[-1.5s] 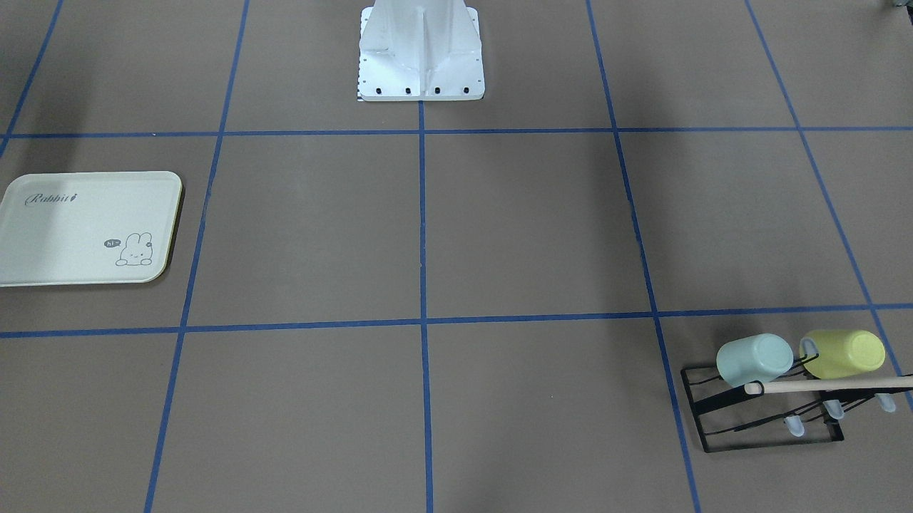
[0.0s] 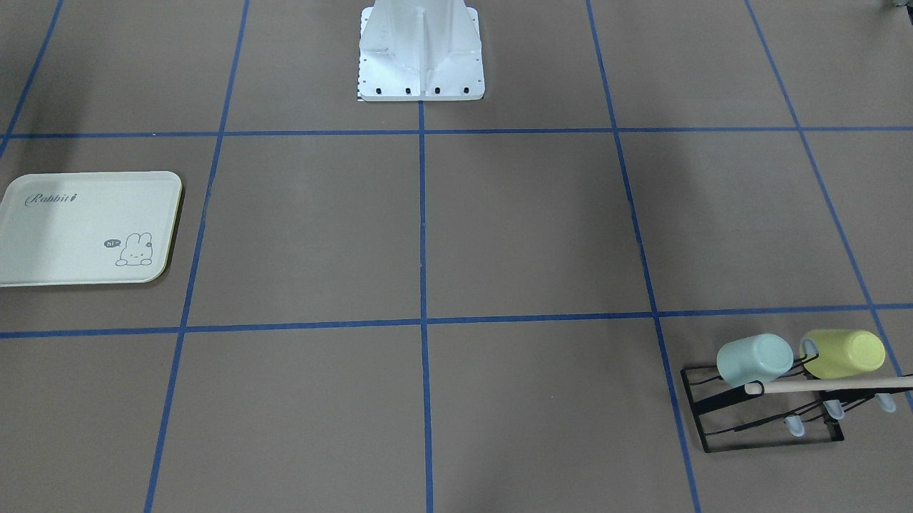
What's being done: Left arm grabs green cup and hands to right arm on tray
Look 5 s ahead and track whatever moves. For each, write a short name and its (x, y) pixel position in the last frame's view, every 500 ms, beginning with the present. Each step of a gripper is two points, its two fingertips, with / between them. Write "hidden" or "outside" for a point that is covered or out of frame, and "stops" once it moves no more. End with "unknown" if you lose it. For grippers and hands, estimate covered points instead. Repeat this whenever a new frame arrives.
pale green cup: (755, 359) (755, 359) (755, 359) (755, 359) (755, 359) (755, 359) (755, 359) (755, 359) (763, 361) (777, 364) (786, 341)
robot's left gripper: outside outside outside/(870, 257) (855, 325)/(785, 313) (810, 347)/(745, 336) (797, 350)/(735, 339) (792, 357)/(729, 345) (793, 359)/(732, 348) (782, 360)/(735, 351) (802, 361)/(755, 352) (827, 334)/(776, 322)

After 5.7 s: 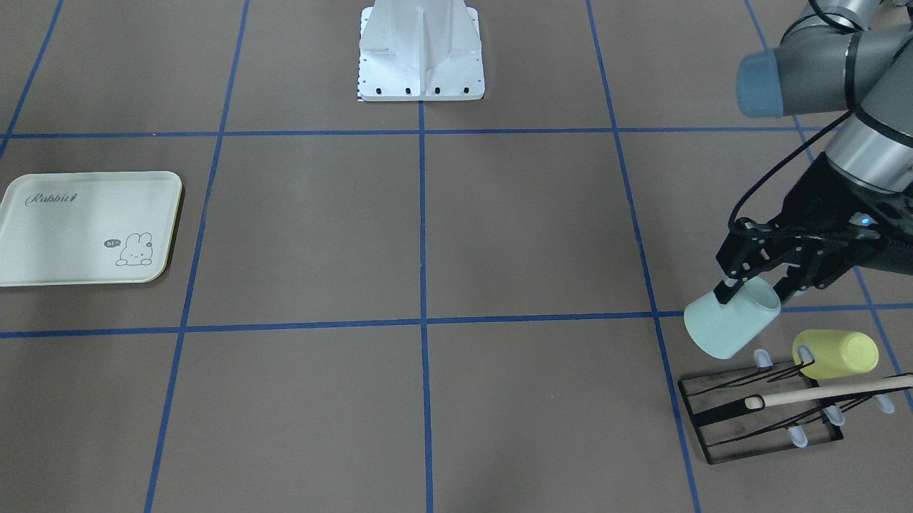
pale green cup: (730, 318) (632, 263) (535, 209) (480, 148) (437, 85) (402, 35) (397, 27) (391, 20) (386, 16) (383, 19) (376, 27)
robot's left gripper: (764, 307)/(719, 300) (653, 276)/(618, 268) (562, 211)/(536, 195) (480, 126)/(458, 101) (451, 80)/(430, 51) (428, 40)/(405, 6) (422, 29)/outside (420, 27)/outside (415, 21)/outside stops
robot's right gripper: outside (46, 221)/(0, 245) (127, 176)/(106, 215) (229, 95)/(226, 154) (313, 18)/(322, 90) outside/(356, 57) outside/(359, 42) outside/(360, 23) outside/(365, 20) outside/(375, 11) outside

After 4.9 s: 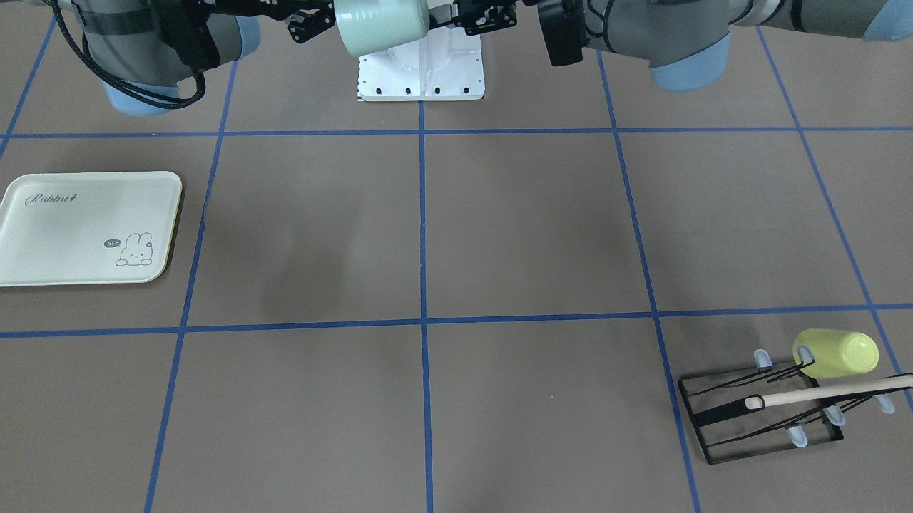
pale green cup: (381, 21) (337, 75) (292, 129) (245, 182) (147, 224) (81, 240) (36, 238) (37, 228) (51, 214) (64, 204) (69, 203)
robot's left gripper: (416, 22)/outside (429, 37)/outside (441, 70)/(406, 26) (488, 132)/(447, 103) (557, 187)/(511, 167) (645, 237)/(593, 224) (769, 244)/(709, 233) (887, 210)/(826, 194) outside/(877, 175) stops
robot's right gripper: outside outside (323, 83)/(322, 86) (259, 169)/(257, 170) (173, 217)/(171, 218) (90, 238)/(87, 239) (50, 233)/(48, 234) (42, 219)/(39, 219) (70, 212)/(68, 212) (94, 199)/(81, 201) (90, 191)/(40, 197)

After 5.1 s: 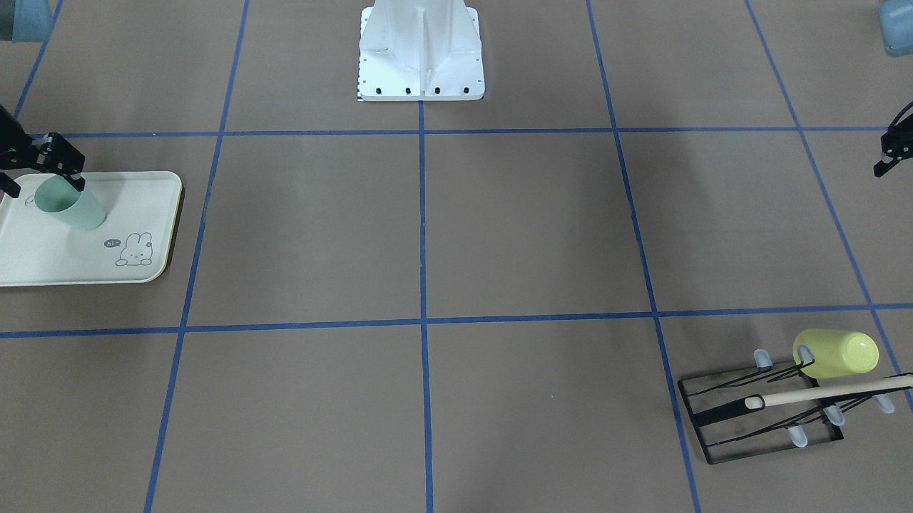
robot's left gripper: outside/(880, 174) outside outside outside outside outside outside stops
robot's right gripper: (80, 189)/(23, 196) outside outside outside outside outside outside outside outside stops

